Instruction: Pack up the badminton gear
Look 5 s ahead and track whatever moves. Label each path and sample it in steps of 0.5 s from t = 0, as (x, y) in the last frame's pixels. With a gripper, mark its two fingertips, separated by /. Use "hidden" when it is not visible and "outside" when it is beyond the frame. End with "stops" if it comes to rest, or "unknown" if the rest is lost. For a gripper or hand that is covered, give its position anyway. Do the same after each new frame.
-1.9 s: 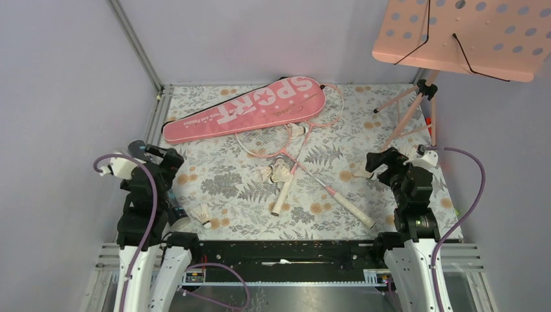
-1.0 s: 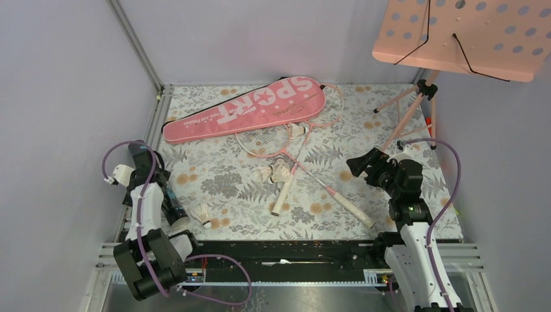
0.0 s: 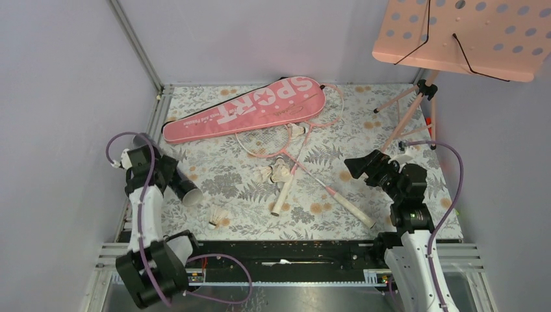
black shuttlecock tube: (167, 168) (205, 157) (215, 160) (214, 164) (216, 169) (214, 169) (217, 167) (209, 167) (209, 166) (221, 169) (231, 172)
translucent tube lid: (193, 197) (218, 203) (230, 199) (232, 197) (233, 200) (234, 199) (248, 200) (278, 202) hidden hidden hidden
robot's left gripper: (167, 179)/(175, 163) (203, 163)/(212, 150) (213, 173)/(220, 157) (213, 174)/(220, 157) (214, 178)/(221, 161) (214, 179)/(222, 161) (217, 178)/(224, 160) (206, 175)/(213, 158) (206, 175)/(214, 159) (216, 179)/(224, 162) (228, 178)/(238, 161)
robot's right gripper: (345, 160)/(361, 165) (317, 177)/(331, 171) (263, 208)/(272, 188) (244, 194)/(252, 178) (241, 193)/(250, 176) (239, 189)/(241, 185) (255, 190)/(255, 190) (288, 196)/(288, 196) (325, 203)/(326, 203) (300, 201)/(321, 189) (262, 213)/(261, 182)

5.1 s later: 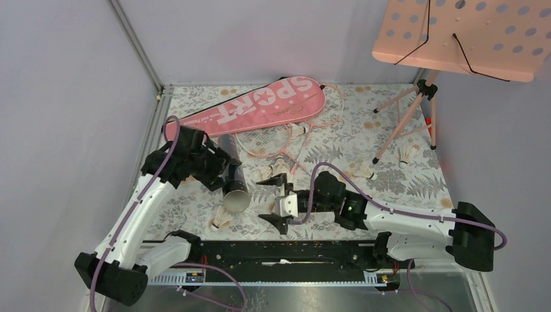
black shuttlecock tube: (232, 172) (236, 177) (238, 179) (246, 175) (256, 168) (257, 170) (256, 170) (248, 161) (228, 152) (189, 143) (192, 145)
white shuttlecock: (268, 174) (268, 174) (268, 174) hidden hidden hidden (271, 187) hidden hidden hidden hidden
robot's left gripper: (229, 180)/(239, 163) (234, 184)/(244, 168) (236, 186)/(247, 170) (228, 175)/(248, 157) (206, 166)/(227, 156) (241, 164)/(256, 180) (254, 164)/(266, 185) (255, 163)/(265, 178) (217, 139)/(236, 143) (183, 147)/(203, 141) (186, 147)/(207, 143)
robot's right gripper: (258, 214)/(256, 184) (235, 211)/(232, 179) (226, 204)/(224, 180) (229, 182)/(238, 157) (247, 151)/(264, 136) (249, 149)/(266, 135) (244, 151)/(261, 137) (244, 157)/(265, 138) (255, 196)/(267, 173) (226, 220)/(235, 202) (219, 215)/(222, 210)

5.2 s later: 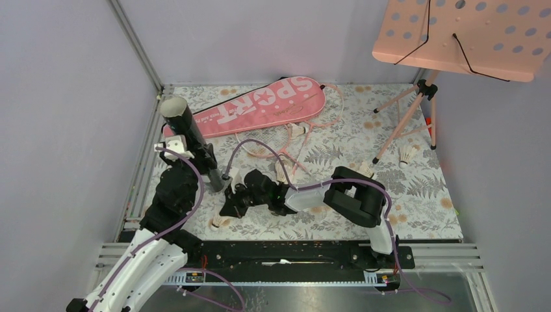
black shuttlecock tube: (194, 146) (225, 154) (248, 161) (261, 167) (262, 169) (261, 174) (262, 175) (258, 176) (242, 166) (225, 159) (228, 159)
white shuttlecock: (220, 218) (259, 195) (307, 147) (305, 124) (284, 137) hidden hidden (275, 153) (251, 136) (222, 120) (225, 120)
robot's left gripper: (190, 147)/(210, 144) (224, 152)/(242, 159) (247, 157)/(261, 170) (259, 162)/(271, 178) (260, 164)/(271, 181) (260, 170)/(270, 188) (256, 172)/(266, 190) (254, 170)/(265, 188) (230, 158)/(248, 167) (219, 155)/(238, 161) (223, 156)/(241, 162)
robot's right gripper: (220, 214)/(220, 214) (262, 190)/(262, 190) (315, 149)/(315, 149) (304, 131)/(304, 131) (282, 146)/(282, 146) (275, 155)/(275, 155) (265, 164)/(269, 158) (282, 155)/(300, 128) (287, 187)/(307, 173) (255, 191)/(274, 189) (259, 183)/(268, 184)

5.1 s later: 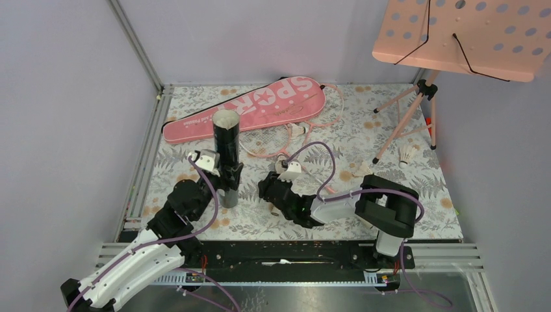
black shuttlecock tube: (228, 159) (232, 160) (246, 167) (253, 176) (259, 185) (263, 193) (262, 197) (261, 193) (250, 178) (234, 162) (229, 160)
white shuttlecock: (226, 121) (231, 122) (254, 139) hidden hidden hidden hidden hidden hidden hidden hidden
white shuttlecock: hidden (269, 184) (302, 157) (305, 155) (298, 160) (294, 163) hidden (285, 171) (265, 149) (240, 120) (232, 116)
robot's left gripper: (223, 156)/(242, 162) (227, 157)/(245, 165) (244, 167)/(258, 181) (257, 171)/(268, 188) (261, 178)/(269, 196) (263, 185)/(269, 205) (264, 190)/(268, 211) (262, 188)/(268, 209) (247, 169)/(260, 184) (225, 157)/(243, 165) (224, 157)/(242, 163)
robot's right gripper: (259, 182)/(268, 183) (265, 177)/(265, 177) (295, 158)/(295, 158) (313, 143)/(313, 143) (287, 162)/(287, 162) (286, 174)/(286, 174) (276, 189)/(276, 189) (280, 188)/(286, 176) (322, 154)/(348, 135) (287, 158)/(306, 145) (270, 165)/(283, 157)

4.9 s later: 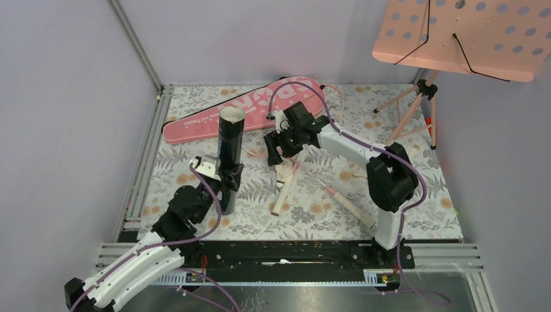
black shuttlecock tube: (229, 160) (230, 160) (231, 161) (231, 162) (245, 168) (253, 173) (255, 176) stops
white shuttlecock: (232, 116) (232, 116) (234, 118) (236, 119) (262, 128) (278, 136) hidden hidden hidden hidden hidden
white shuttlecock: (282, 175) (282, 175) (282, 175) (284, 168) (299, 136) (302, 121) (295, 122) (290, 133) (285, 144) hidden hidden
robot's left gripper: (223, 156)/(242, 163) (224, 157)/(242, 163) (224, 158)/(243, 165) (225, 159)/(243, 166) (239, 162)/(255, 174) (253, 171)/(265, 186) (252, 170)/(264, 186) (253, 171)/(265, 186) (254, 174)/(265, 191) stops
robot's right gripper: (269, 164)/(283, 156) (272, 167)/(283, 160) (279, 166)/(280, 166) (281, 162)/(281, 162) (301, 133)/(301, 133) (308, 105)/(308, 105) (299, 118)/(299, 118) (294, 130)/(294, 130) (281, 144)/(281, 144) (274, 154)/(274, 154) (274, 150)/(277, 147)

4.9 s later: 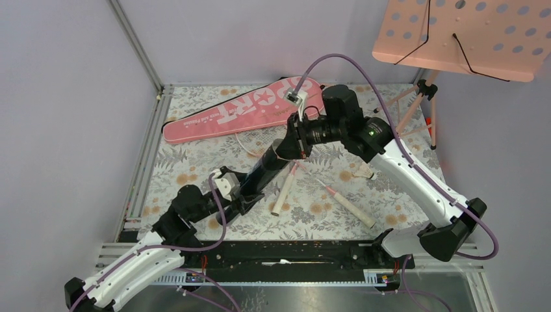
black shuttlecock tube: (256, 179) (256, 178) (227, 162) (226, 160) (226, 159) (227, 159) (245, 167) (255, 175) (260, 179) stops
white shuttlecock: hidden (277, 149) (228, 114) (227, 112) (226, 110) (228, 111) (260, 132) (275, 148) hidden hidden hidden
white shuttlecock: (280, 165) (280, 165) (280, 165) hidden hidden hidden (302, 155) (298, 158) (288, 158) (286, 158) (283, 158)
robot's left gripper: (253, 176)/(264, 193) (252, 175)/(263, 192) (223, 158)/(240, 164) (221, 156)/(240, 162) (220, 156)/(238, 161) (221, 155)/(239, 161) (240, 162)/(255, 175) (253, 171)/(264, 188) (256, 174)/(266, 192) stops
robot's right gripper: (273, 156)/(273, 155) (285, 141)/(298, 125) (288, 163)/(307, 149) (278, 171)/(286, 149) (279, 164)/(281, 150) (283, 154)/(283, 154) (304, 143)/(304, 143) (299, 146)/(299, 146) (287, 150)/(287, 150) (283, 151)/(288, 145) (283, 152)/(293, 139)

